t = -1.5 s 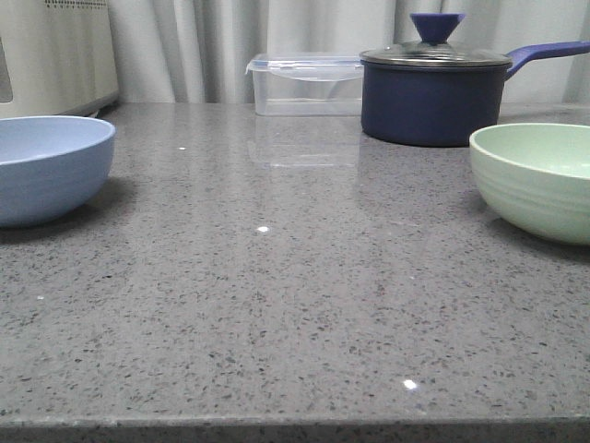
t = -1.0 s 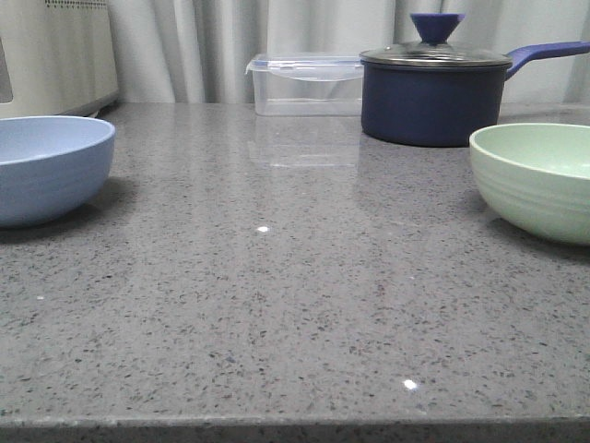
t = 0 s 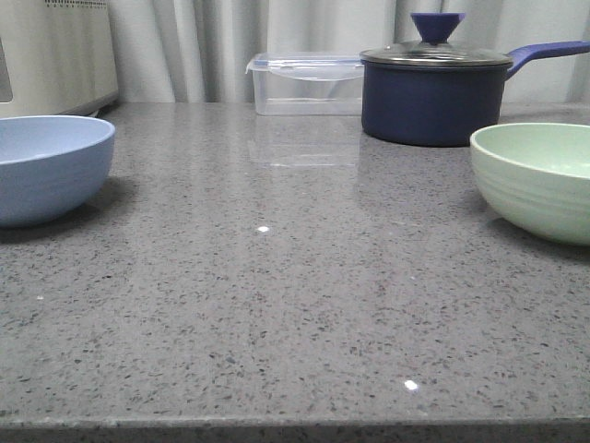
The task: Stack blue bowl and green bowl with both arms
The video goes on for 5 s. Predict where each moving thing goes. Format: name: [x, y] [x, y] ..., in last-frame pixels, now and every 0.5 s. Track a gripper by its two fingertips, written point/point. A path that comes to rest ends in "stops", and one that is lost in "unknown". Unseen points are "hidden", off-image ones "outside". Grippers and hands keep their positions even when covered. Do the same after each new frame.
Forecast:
green bowl: [574, 183] [574, 183] [574, 183] [574, 183] [574, 183] [575, 181] [576, 179] [546, 139] [369, 135] [295, 153] [289, 169]
robot's right gripper: outside outside outside outside outside outside outside outside [431, 85]/[434, 85] [364, 103]/[368, 104] [355, 100]/[374, 102]

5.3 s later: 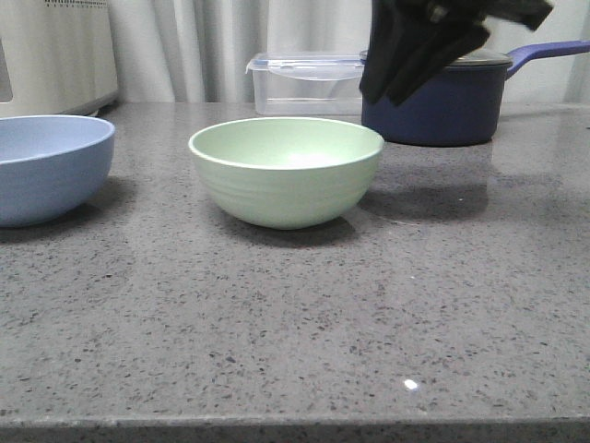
blue bowl: [14, 172] [14, 172] [14, 172] [14, 172] [14, 172] [14, 172] [14, 172] [14, 172] [27, 136] [101, 88] [218, 67]
robot's right gripper: [372, 51]/[392, 55] [443, 91]/[445, 91] [403, 151]/[403, 151] [379, 158]/[379, 158] stops

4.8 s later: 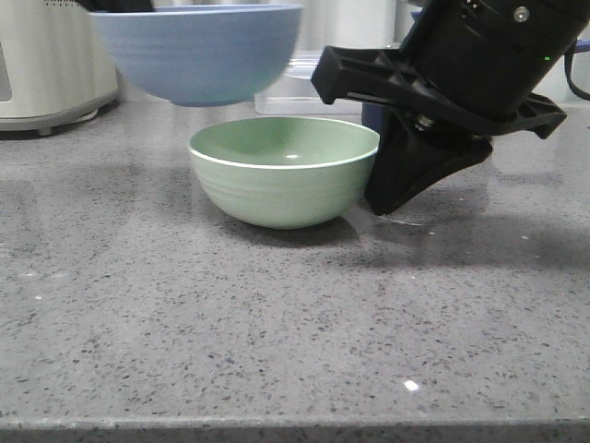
blue bowl: [197, 55] [250, 84] [283, 116] [284, 140] stops
robot's left gripper: outside [219, 20]/[222, 19] [224, 19]/[228, 18] [209, 25]/[245, 17] outside outside outside outside outside outside outside
robot's right gripper: [378, 157]/[378, 157] [378, 157]/[378, 157] [378, 157]/[378, 157] [378, 157]/[378, 157] [399, 172]/[399, 172] [542, 110]/[542, 110] outside outside outside outside outside

